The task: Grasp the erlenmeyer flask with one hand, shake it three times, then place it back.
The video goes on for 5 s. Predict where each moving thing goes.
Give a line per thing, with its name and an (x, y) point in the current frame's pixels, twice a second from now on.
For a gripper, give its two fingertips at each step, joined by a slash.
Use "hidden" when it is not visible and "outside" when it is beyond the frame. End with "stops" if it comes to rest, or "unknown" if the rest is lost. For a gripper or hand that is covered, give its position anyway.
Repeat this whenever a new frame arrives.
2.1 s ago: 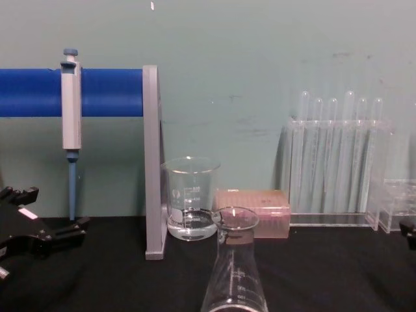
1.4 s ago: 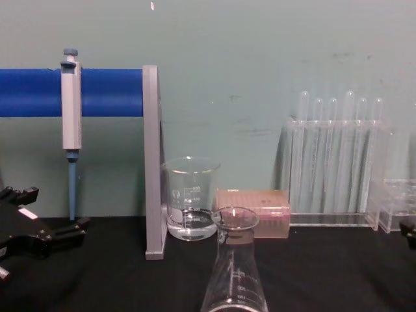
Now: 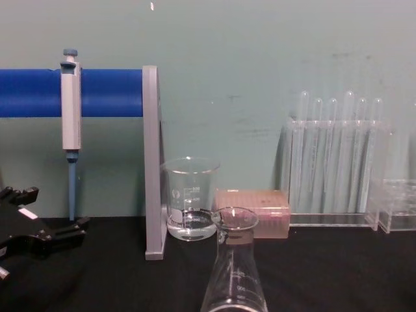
robot's right gripper: outside (365, 249)/(392, 212) (314, 257)/(335, 217) (276, 263)/(296, 224) (250, 255)/(270, 219) (235, 251)/(254, 217) (225, 249)/(243, 216) (216, 252)/(233, 218) (216, 254)/(234, 219) stops

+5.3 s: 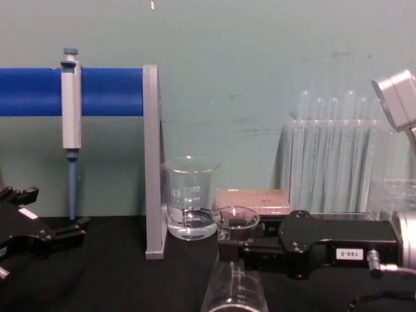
glass erlenmeyer flask: (235, 286) (235, 286) (235, 270) (239, 207) (278, 163) (335, 168) (334, 174) (257, 189) (232, 191) (275, 179) (293, 180)
robot's right gripper: (219, 245)/(229, 225) (220, 243)/(228, 227) (220, 230)/(229, 216) (226, 154)/(241, 143) (271, 105)/(291, 98) (329, 110)/(352, 104) (352, 117)/(376, 111) (256, 126)/(277, 117) (169, 137)/(190, 125) (238, 123)/(259, 112) (389, 118)/(415, 110)

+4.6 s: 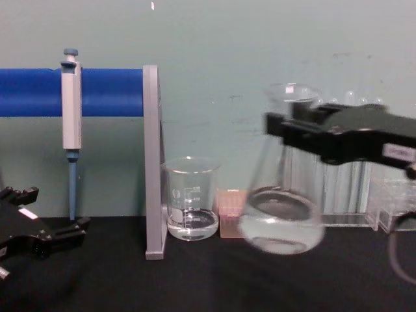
glass erlenmeyer flask: (284, 177) (296, 181) (307, 185) (215, 199) (207, 195) (269, 186) (376, 174) (371, 175) (266, 183) (230, 188) (218, 196)
robot's right gripper: (268, 120)/(289, 111) (407, 119)/outside (381, 124)/(406, 116) (209, 137)/(230, 127) (170, 140)/(190, 128) (257, 117)/(277, 107) (380, 115)/(404, 106) (376, 119)/(399, 110) (256, 125)/(275, 116) (208, 131)/(226, 121) (206, 135)/(224, 125)

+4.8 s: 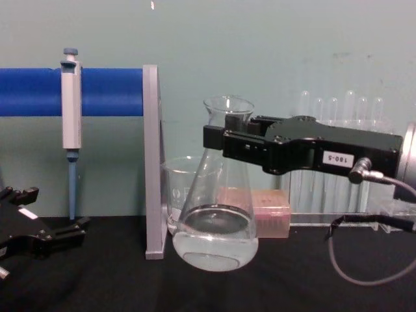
glass erlenmeyer flask: (218, 191) (218, 204) (229, 228) (233, 244) (235, 258) (237, 269) (241, 279) (242, 284) stops
robot's right gripper: (208, 132)/(226, 123) (206, 145)/(223, 134) (216, 169)/(231, 157) (219, 188)/(233, 175) (221, 207)/(234, 193) (223, 220)/(236, 206) (224, 234)/(237, 220) (225, 239)/(238, 225) stops

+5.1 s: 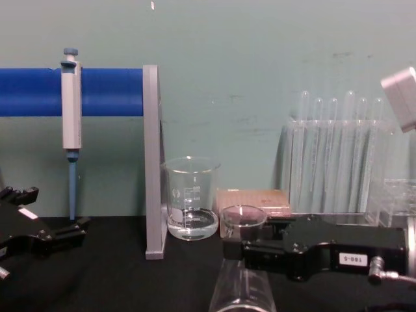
robot's right gripper: (227, 242)/(240, 228) (220, 250)/(246, 222) (219, 252)/(247, 220) (231, 259)/(258, 228) (273, 281)/(296, 245) (343, 208)/(380, 187) (355, 161)/(406, 146) (348, 197)/(398, 181) (340, 228)/(388, 212) (339, 244)/(386, 229) (339, 244)/(386, 228)

